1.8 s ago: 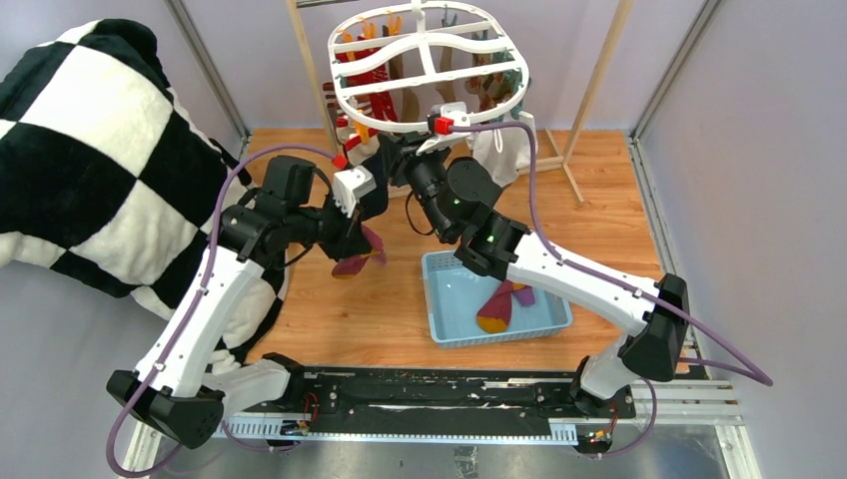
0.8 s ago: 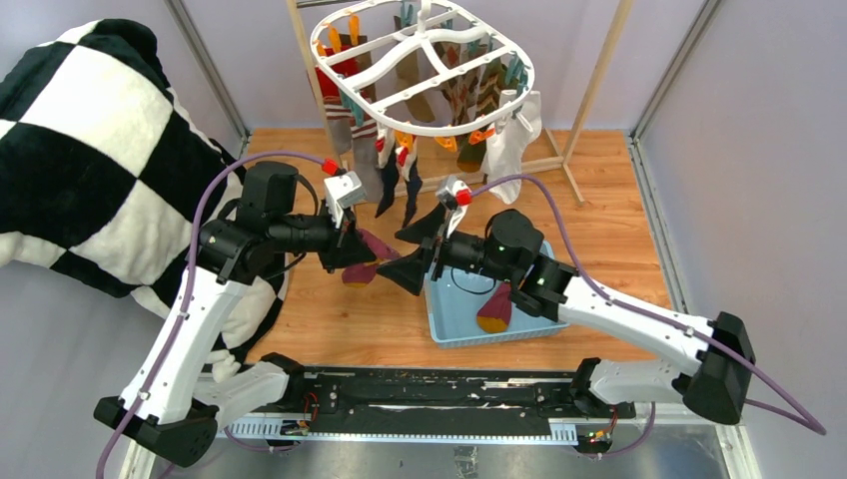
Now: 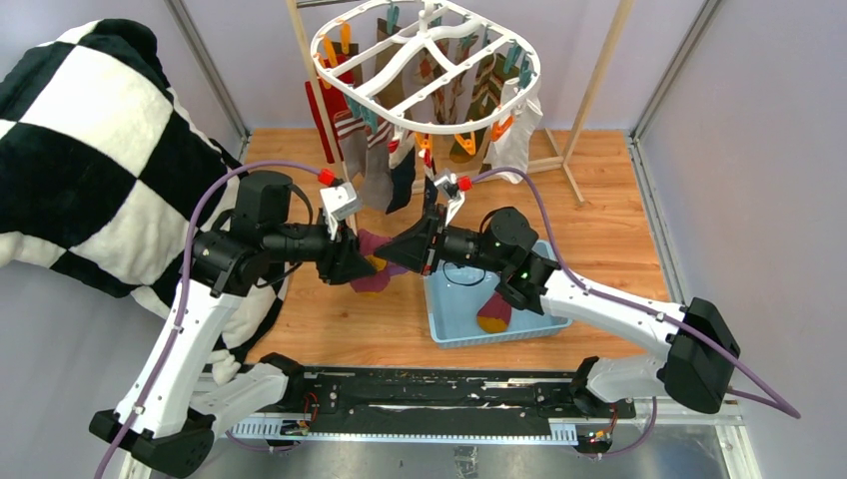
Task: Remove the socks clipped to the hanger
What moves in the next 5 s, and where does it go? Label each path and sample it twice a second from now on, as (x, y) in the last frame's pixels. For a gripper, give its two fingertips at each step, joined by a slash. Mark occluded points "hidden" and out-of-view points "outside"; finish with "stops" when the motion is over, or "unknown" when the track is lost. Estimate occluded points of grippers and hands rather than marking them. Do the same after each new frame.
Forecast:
maroon, orange and purple sock: (377, 262) (452, 261) (497, 289) (503, 294) stops
navy Santa sock: (429, 193) (430, 197) (420, 189) (411, 188) (401, 189) (391, 189) (387, 191) (391, 211) (395, 229) stops
navy Santa sock: (400, 173) (406, 184) (393, 176) (385, 174) (378, 174) (371, 173) (366, 171) (369, 169) (386, 172) (392, 175) (383, 175)
left gripper: (377, 269)/(363, 279) (361, 225)/(376, 266) (334, 195)/(349, 240) (321, 185)/(339, 231) (313, 179)/(335, 226) (307, 176)/(331, 223) (306, 178)/(329, 225) (318, 185)/(344, 235) (353, 216)/(371, 258) (376, 240)/(380, 264) (384, 250)/(382, 258)
right gripper: (376, 247)/(375, 254) (452, 246)/(451, 251) (511, 256)/(507, 269) (485, 251)/(487, 270) (438, 244)/(447, 269) (391, 225)/(405, 255) (370, 199)/(379, 227) (382, 209)/(384, 225) (379, 232)/(379, 238) (395, 233)/(383, 243) (419, 216)/(388, 234)

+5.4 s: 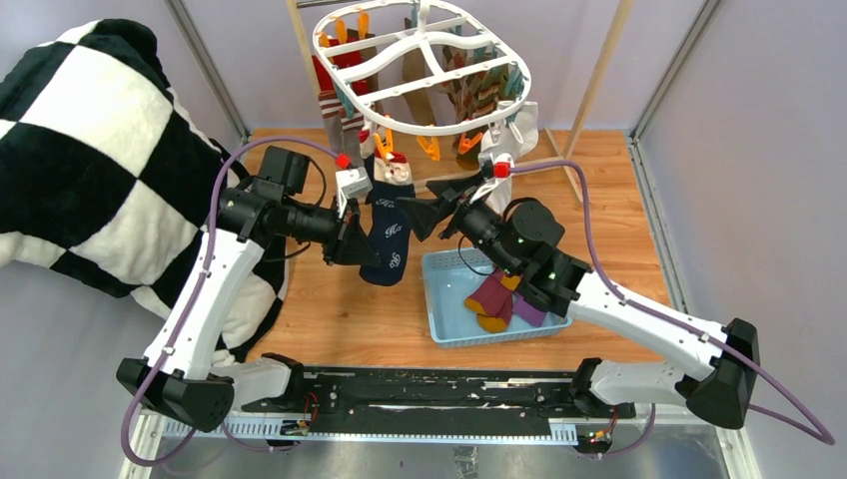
navy Santa sock: (388, 222) (386, 224) (386, 223) (386, 226) (386, 233) (373, 262) (372, 267) (373, 269) (378, 268) (421, 264) (486, 268)
navy Santa sock: (371, 171) (372, 170) (377, 171) (379, 169) (380, 165) (414, 170) (415, 182) (405, 177) (383, 170) (379, 169) (366, 162)
left gripper: (381, 258)/(379, 263) (378, 262)/(375, 267) (377, 263)/(375, 268) (376, 265)/(374, 271) (375, 269)/(372, 274) (374, 269)/(371, 274) (373, 266)/(371, 271) (375, 266)/(372, 272) (374, 265)/(374, 275) (362, 239)/(371, 277) (349, 215)/(359, 260)
right gripper: (427, 184)/(396, 200) (402, 157)/(371, 175) (392, 142)/(366, 153) (391, 137)/(373, 143) (392, 134)/(378, 138) (417, 167)/(391, 184) (412, 223)/(394, 250) (388, 245)/(379, 270) (386, 247)/(380, 266) (424, 256)/(424, 262) (494, 250)/(492, 265)

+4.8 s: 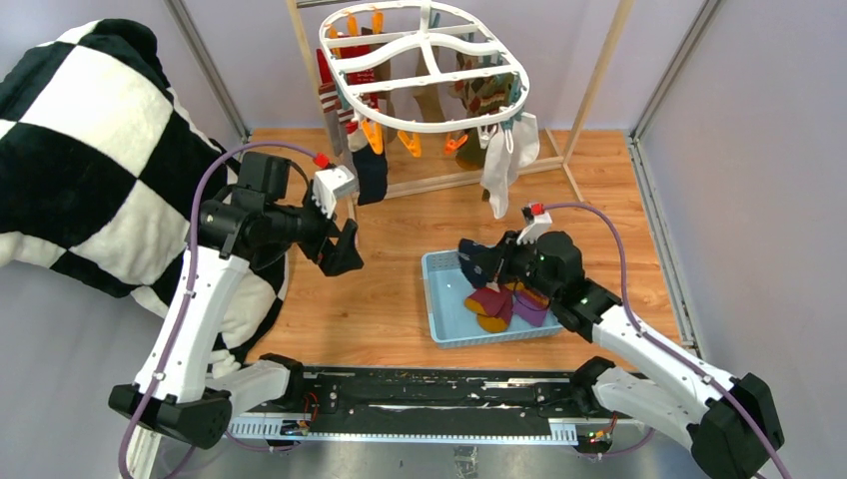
navy Santa sock: (479, 263) (501, 276) (503, 282) stops
navy Santa sock: (368, 164) (363, 159) (364, 157) (365, 159) (367, 164) (369, 168) (370, 172) (372, 176) (374, 181) (375, 185) (377, 189)
left gripper: (355, 221)/(363, 266) (338, 201)/(351, 249) (323, 195)/(341, 242) (325, 197)/(341, 241) (330, 201)/(345, 241) (336, 205)/(348, 241) (341, 209)/(351, 241) (347, 213)/(355, 241) (352, 218)/(358, 242) (358, 222)/(361, 242) (363, 226)/(365, 242)
right gripper: (483, 254)/(483, 262) (519, 241)/(511, 270) (513, 258)/(511, 281) (502, 252)/(500, 272) (490, 240)/(486, 258) (477, 228)/(472, 243) (464, 215)/(458, 229) (452, 203)/(444, 215) (439, 191)/(430, 201) (427, 178)/(416, 186) (414, 166)/(402, 172)

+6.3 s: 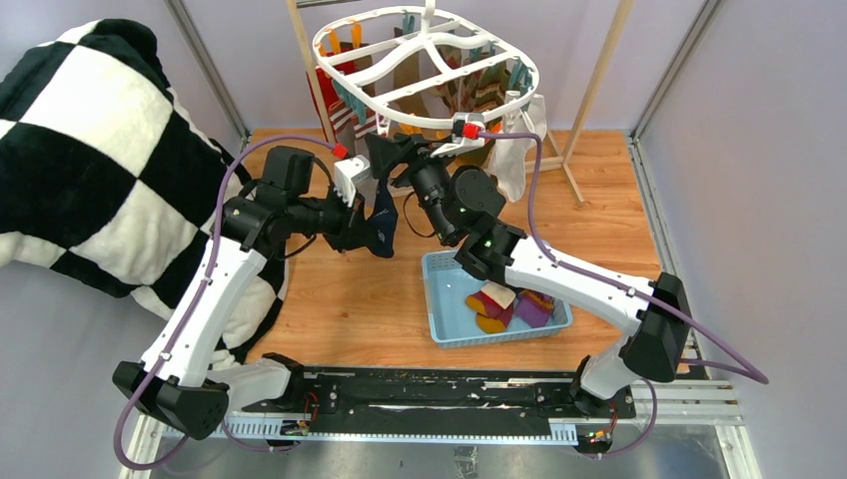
white round clip hanger: (426, 66) (425, 64) (424, 61) (422, 59) (423, 61) (423, 62) (423, 61) (421, 60) (416, 56) stops
right gripper: (383, 135)/(367, 136) (388, 119)/(372, 119) (396, 115)/(381, 113) (402, 129)/(390, 128) (393, 153)/(379, 153) (384, 169)/(369, 171) (376, 145)/(358, 147) (371, 123)/(352, 125) (382, 113)/(367, 113) (383, 109)/(369, 109) (388, 107)/(374, 106)

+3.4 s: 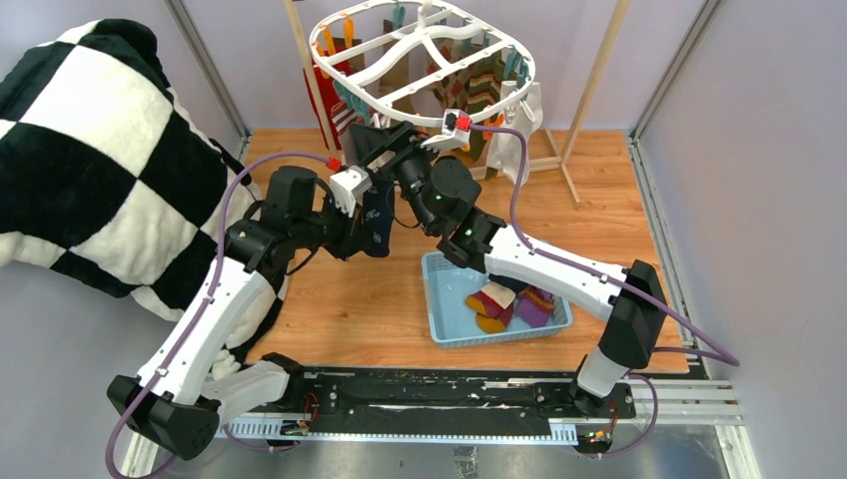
left gripper: (372, 238)/(368, 243) (372, 237)/(368, 243) (371, 236)/(367, 241) (368, 237)/(364, 242) (367, 237)/(363, 242) (365, 237)/(361, 242) (365, 238)/(361, 243) (368, 241)/(364, 246) (371, 243)/(367, 249) (371, 238)/(369, 248) (363, 195)/(377, 234)
right gripper: (369, 124)/(349, 127) (380, 114)/(364, 115) (383, 110)/(368, 110) (388, 107)/(373, 106) (392, 107)/(378, 105) (388, 115)/(373, 115) (394, 125)/(381, 125) (399, 161)/(390, 164) (386, 180)/(378, 183) (374, 196)/(370, 203) (373, 208)/(372, 214)

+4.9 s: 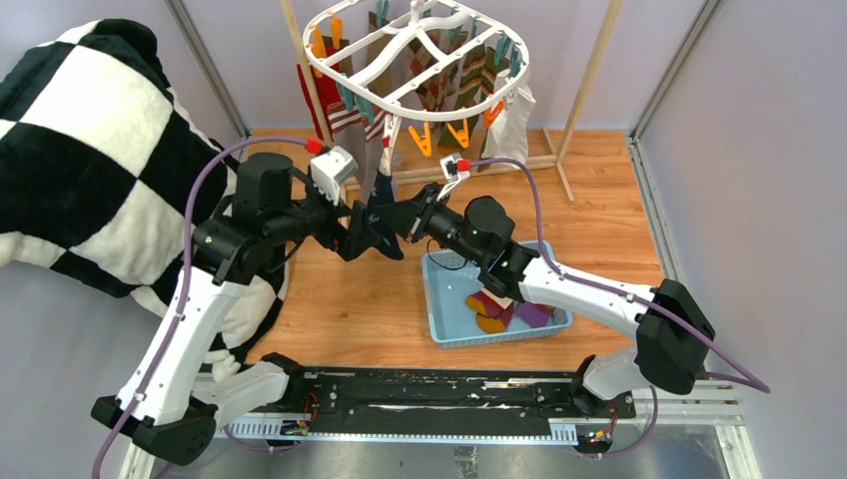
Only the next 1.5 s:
left gripper: (363, 202)/(376, 241) (367, 142)/(387, 183) (374, 118)/(390, 155) (380, 105)/(397, 142)

